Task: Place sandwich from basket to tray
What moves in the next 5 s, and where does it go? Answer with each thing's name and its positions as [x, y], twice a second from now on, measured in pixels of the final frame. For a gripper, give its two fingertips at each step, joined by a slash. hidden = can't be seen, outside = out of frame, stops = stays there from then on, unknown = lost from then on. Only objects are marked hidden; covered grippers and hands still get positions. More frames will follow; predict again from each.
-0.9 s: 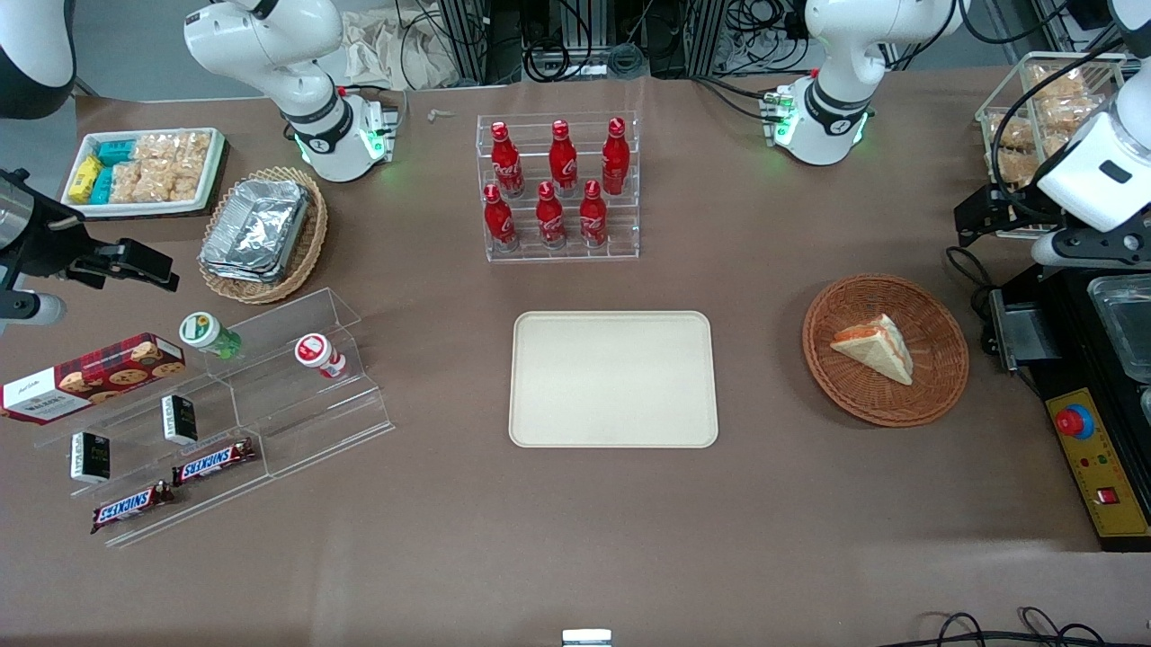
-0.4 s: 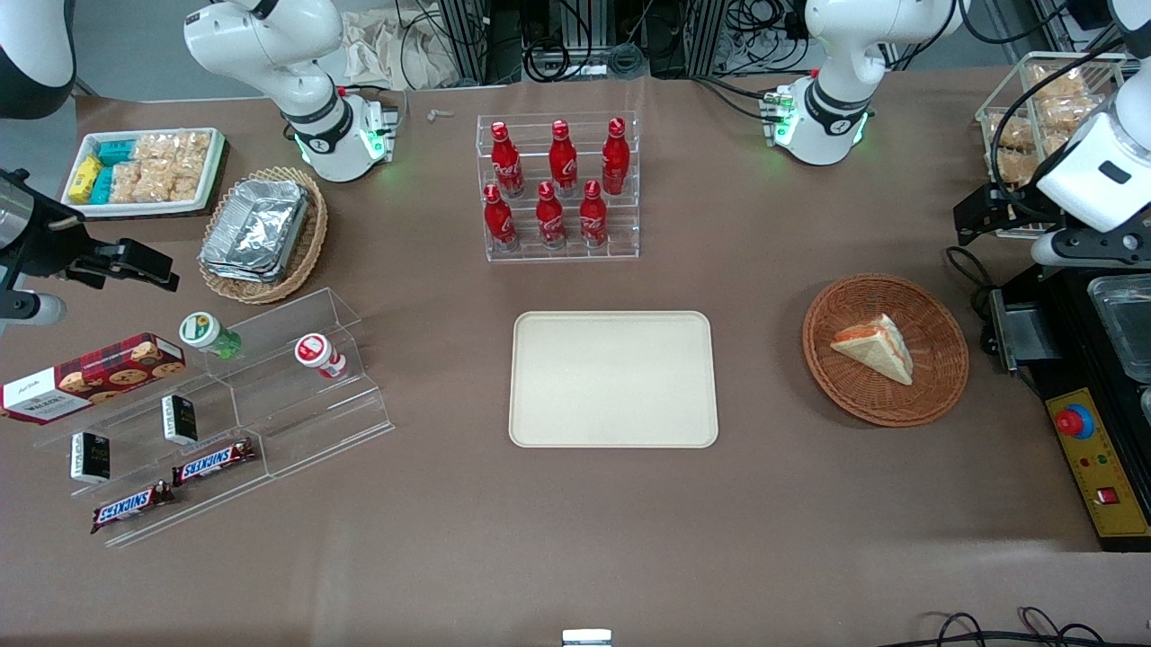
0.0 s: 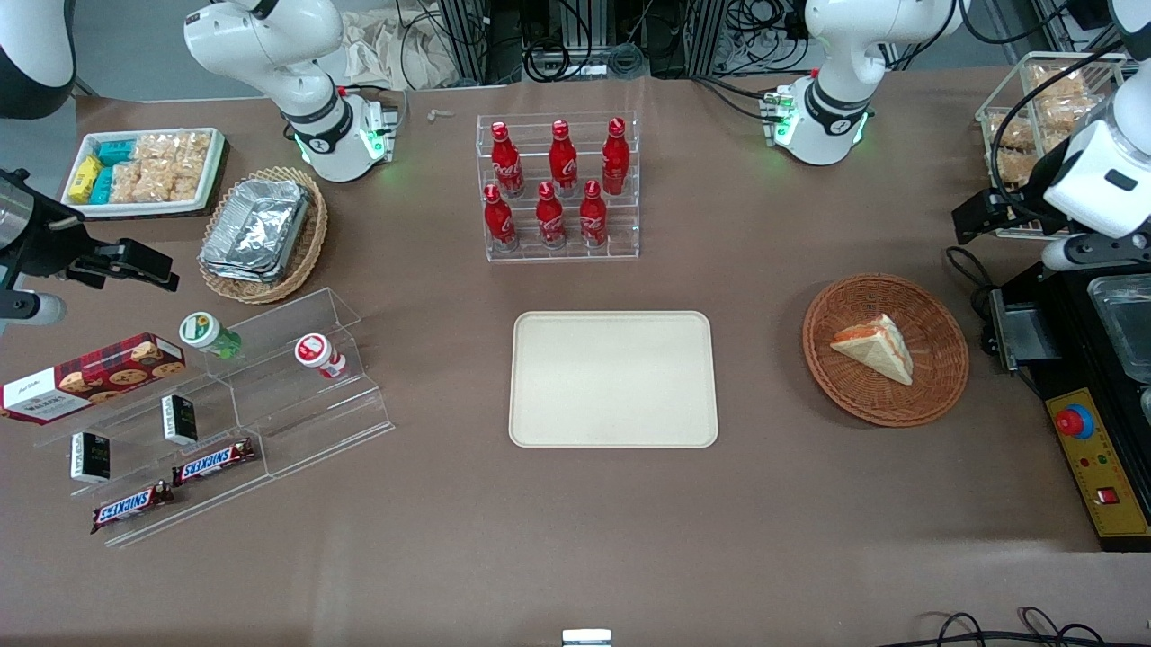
triangular sandwich: [876, 347] [876, 347] [876, 347] [876, 347] [876, 347] [876, 347] [876, 347] [876, 347] [904, 320] [921, 282] [793, 295]
gripper: [960, 239]/[1036, 230] [944, 245]/[1009, 220] [925, 273]/[980, 242] [920, 298]/[962, 264] [897, 328]/[928, 291] [881, 338]/[909, 302] [872, 350]/[898, 313] [874, 346]/[885, 330] [896, 325]/[907, 312] [918, 264]/[931, 259] [789, 261]/[803, 262]

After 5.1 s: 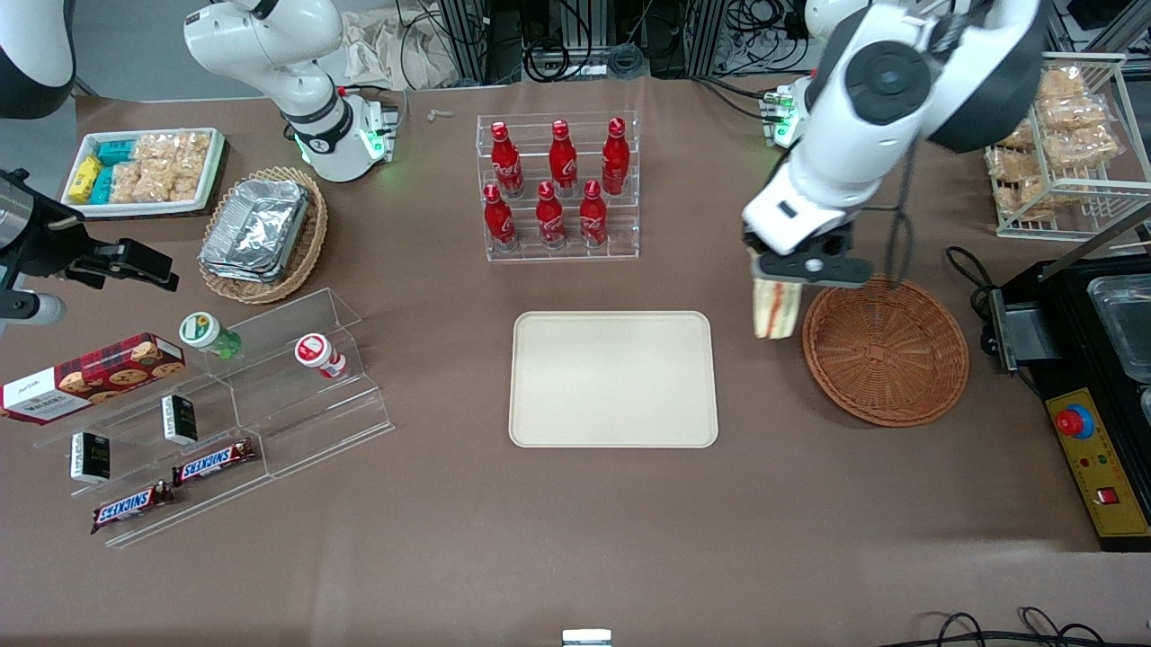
triangular sandwich: [775, 297] [716, 342] [703, 357] [689, 373] stops
gripper: [772, 265]/[785, 266] [712, 309]/[723, 311] [696, 338]/[707, 339] [686, 353]/[696, 353] [677, 355]/[703, 357] [664, 358]/[716, 357] [693, 314]/[755, 314] [841, 280]/[914, 281] [919, 241]/[993, 243] [907, 224]/[979, 229] [899, 234]/[972, 240]

